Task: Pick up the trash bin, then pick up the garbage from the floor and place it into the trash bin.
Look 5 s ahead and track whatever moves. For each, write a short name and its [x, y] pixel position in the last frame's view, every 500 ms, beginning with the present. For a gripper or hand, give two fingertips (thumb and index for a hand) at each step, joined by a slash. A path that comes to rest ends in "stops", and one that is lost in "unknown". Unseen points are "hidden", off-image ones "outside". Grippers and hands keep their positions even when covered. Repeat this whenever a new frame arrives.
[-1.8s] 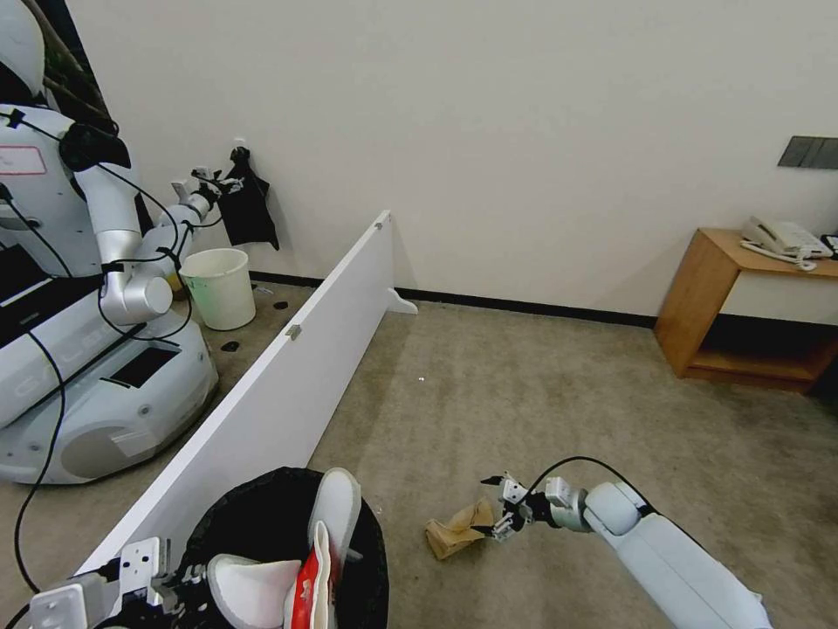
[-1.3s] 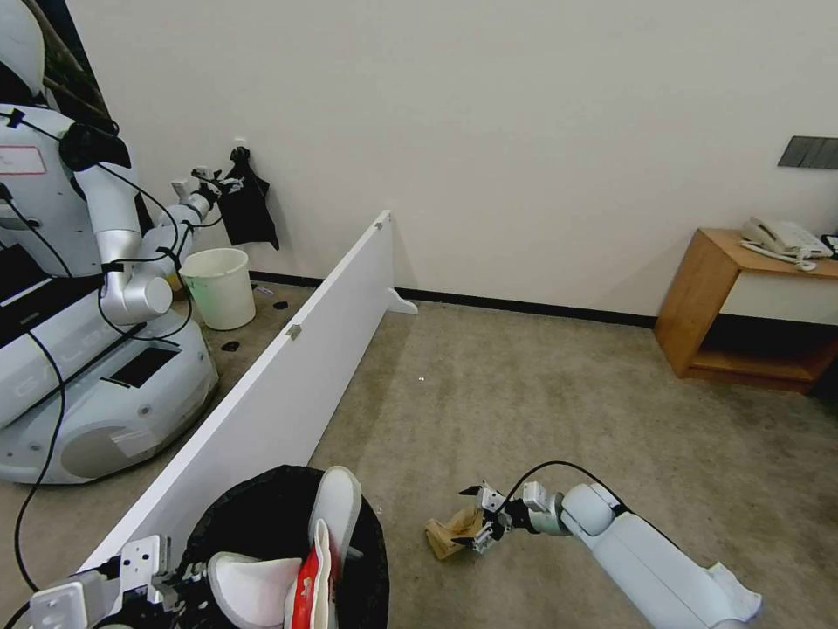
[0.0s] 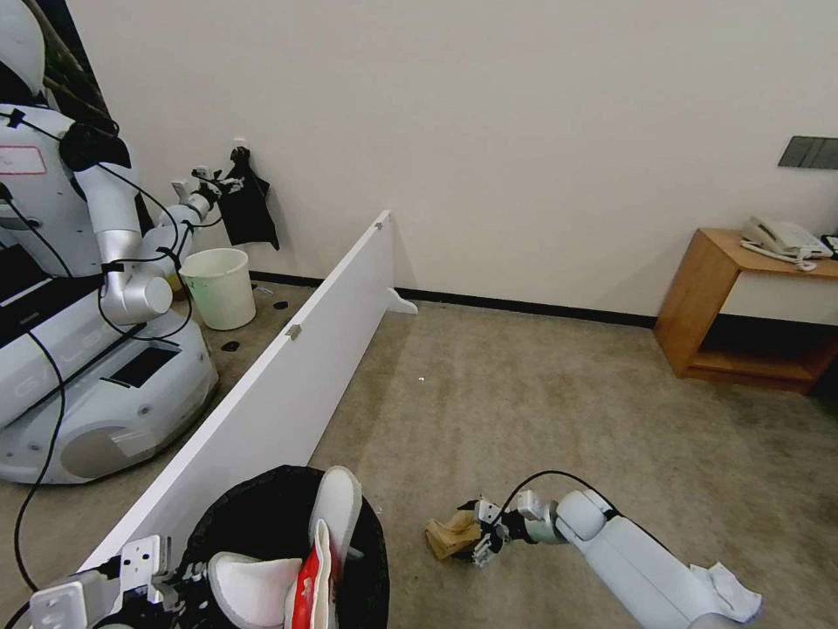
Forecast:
trash bin with black liner: [287, 573] [286, 573] [286, 574] [286, 573] [290, 566] [296, 557] [307, 536] [315, 520] [315, 524] [313, 533] [312, 533]
brown paper bag: [460, 531] [459, 531] [459, 532] [462, 522] [480, 471] [496, 412] [502, 325] [435, 279] [328, 335] [283, 410] [284, 437]
black plastic bag: hidden hidden hidden hidden hidden hidden hidden hidden [99, 121] [157, 152] [206, 181]
human hand: outside outside outside outside outside outside outside outside [94, 59]/[103, 63] [164, 109]/[176, 106] [203, 142]/[214, 134]
robot's left gripper: [207, 556]/[208, 556] [206, 556]/[207, 555] [206, 556]/[207, 556] [206, 558]/[207, 557] [206, 557]/[207, 557] [221, 533]/[222, 532] [236, 503]/[237, 502] [250, 477]/[251, 477] [245, 481]/[247, 481] [243, 487]/[245, 486] [240, 490]/[242, 490]
robot's right gripper: [463, 509]/[456, 556] [453, 519]/[447, 566] [461, 533]/[458, 564] [463, 545]/[463, 551] [467, 532]/[467, 532] [499, 424]/[499, 424] [505, 328]/[505, 328] [449, 268]/[449, 268] [322, 343]/[322, 343] [283, 414]/[283, 415] [286, 450]/[286, 451]

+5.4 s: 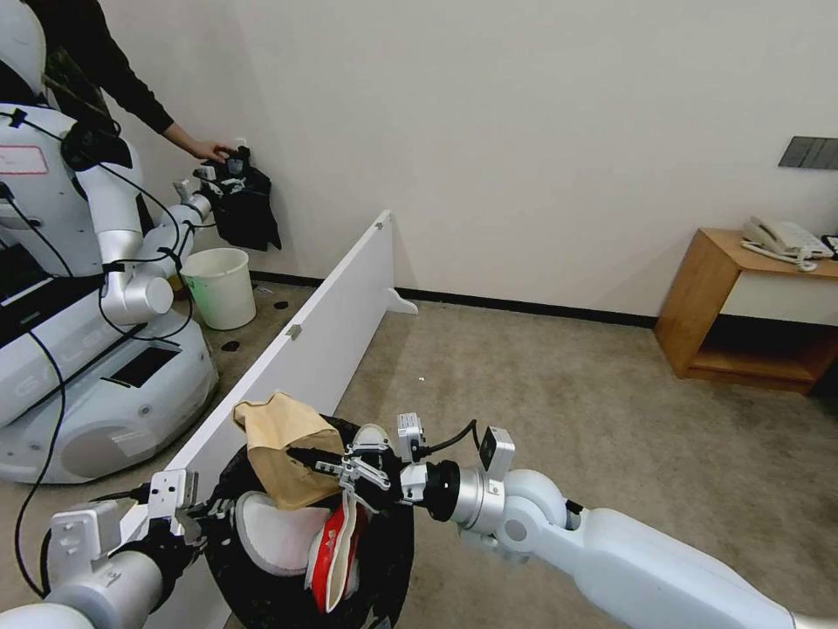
brown paper bag: [291, 449] [290, 467] [289, 485] [289, 483] [285, 484] [283, 485] [279, 489] stops
crumpled pale blue face mask: hidden hidden [725, 592] [725, 592] hidden [725, 592] [721, 590] [684, 565] [642, 538] [606, 518] [579, 506]
black plastic bag: [241, 203] [244, 204] [246, 204] [242, 203] [244, 204] [242, 205] [243, 207] [202, 212] [142, 221] [76, 235] [29, 244]
human hand: [224, 161]/[234, 152] [213, 170]/[225, 163] [202, 180]/[215, 173] [195, 177]/[207, 171] [195, 181]/[206, 173] [193, 180]/[204, 174] [191, 182]/[200, 176] [144, 186]/[156, 181] [77, 194]/[91, 190] [13, 195]/[26, 193] outside
robot's left gripper: [239, 491]/[240, 491] [240, 493]/[242, 493] [243, 499]/[244, 499] [242, 498]/[243, 498] [238, 498]/[239, 498] [232, 499]/[233, 499] [229, 505]/[230, 504] [223, 513]/[225, 513] stops
robot's right gripper: [296, 456]/[296, 456] [301, 455]/[299, 459] [308, 450]/[295, 483] [323, 447]/[304, 500] [338, 423]/[321, 480] [478, 307]/[454, 344] [660, 375]/[611, 390] [711, 402]/[649, 415] [703, 415]/[642, 426] [695, 427]/[634, 437] [698, 448]/[637, 454]

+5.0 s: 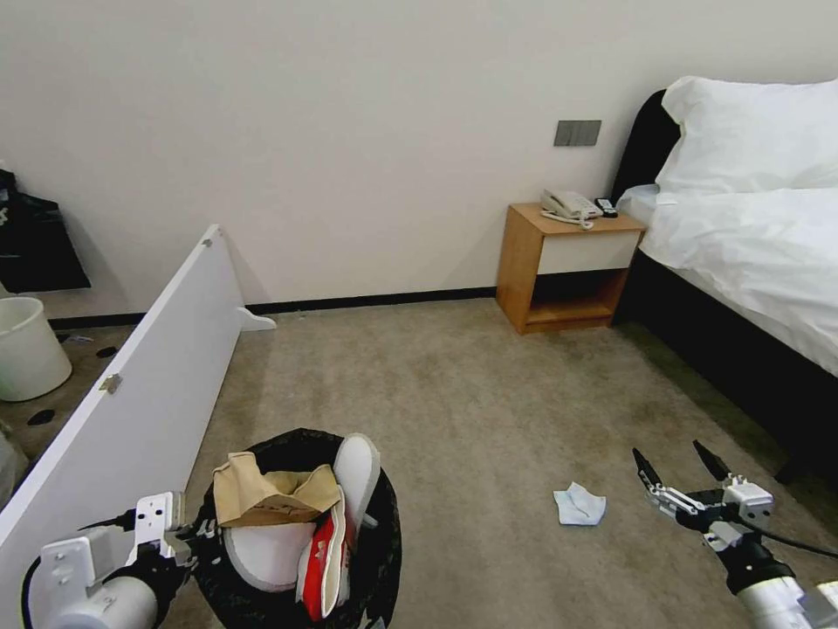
crumpled pale blue face mask: [579, 506] [569, 501] [567, 501] [568, 503] [569, 508] [570, 513] [574, 523] [578, 534] [583, 546] [587, 558] [591, 568]
black plastic bag: [29, 244] [16, 247] [13, 248] [12, 249] [11, 252] [10, 255] [9, 260] [6, 265] [5, 272] [5, 280] [4, 286]
robot's right gripper: [698, 448]/[637, 454] [705, 461]/[644, 464] [707, 465]/[646, 467] [705, 464]/[645, 465] [701, 463]/[642, 465] [700, 463]/[641, 465] [700, 461]/[641, 464] [699, 459]/[641, 463] stops

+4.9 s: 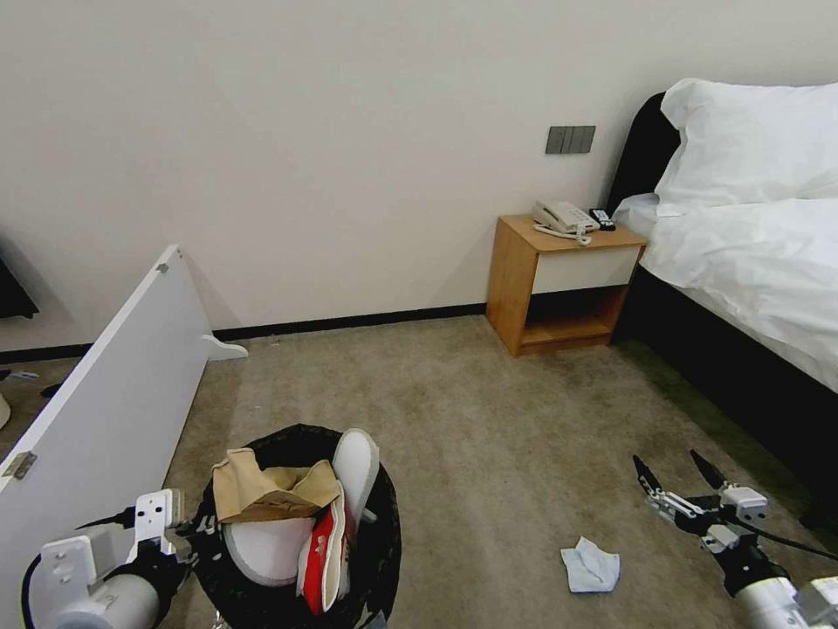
robot's right gripper: [695, 458]/[638, 462] [686, 460]/[628, 466] [646, 528]/[597, 538] [654, 550]/[605, 557] [637, 564]/[590, 570] [630, 573]/[584, 577] [628, 572]/[583, 576] [627, 574]/[582, 578] [626, 575]/[581, 579] [617, 579]/[592, 581] [608, 583]/[608, 583]

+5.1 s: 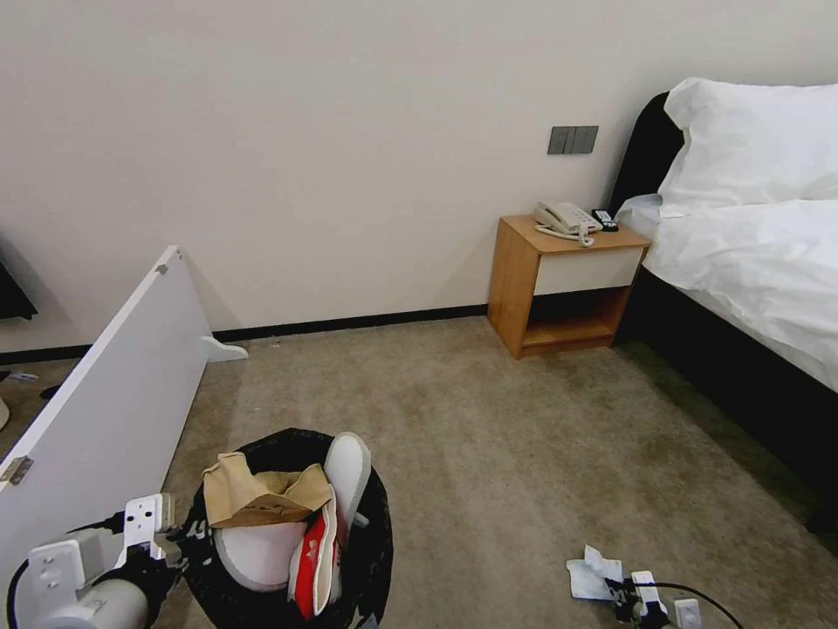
crumpled pale blue face mask: [594, 575] [596, 523] [532, 393] [458, 382] [385, 405] [313, 428] [303, 467] [307, 505] [308, 532] [313, 540] [312, 531]
robot's right gripper: [609, 584]/[608, 584] [616, 546]/[616, 546] [564, 404]/[564, 404] [447, 334]/[447, 334] [359, 352]/[359, 352] [324, 402]/[323, 402] [326, 454]/[326, 454] [328, 483]/[328, 484] [327, 509]/[327, 509] [330, 517]/[330, 518] [338, 511]/[338, 511]

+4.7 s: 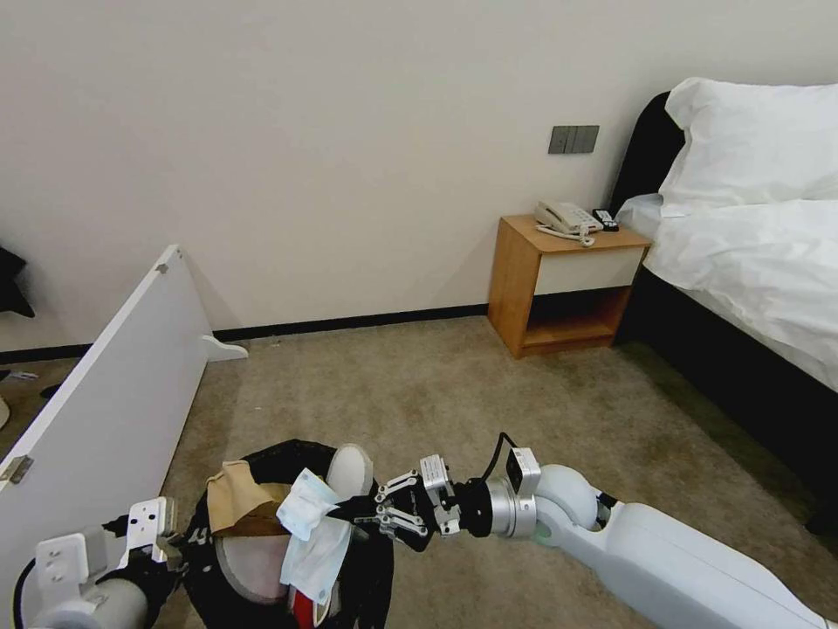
crumpled pale blue face mask: [314, 536] [311, 528] [308, 520] [313, 539] [322, 546] [327, 525] [326, 494] [327, 480] [329, 484] [338, 498] [346, 507]
robot's left gripper: [215, 524]/[216, 523] [219, 521]/[221, 520] [225, 524]/[226, 523] [226, 525]/[228, 524] stops
robot's right gripper: [333, 515]/[333, 515] [335, 507]/[335, 507] [331, 491]/[328, 516] [341, 472]/[335, 536] [346, 466]/[339, 537] [354, 446]/[344, 513] [354, 419]/[344, 484] [355, 405]/[344, 470] [358, 410]/[344, 471] [368, 434]/[356, 493] [370, 448]/[362, 512]

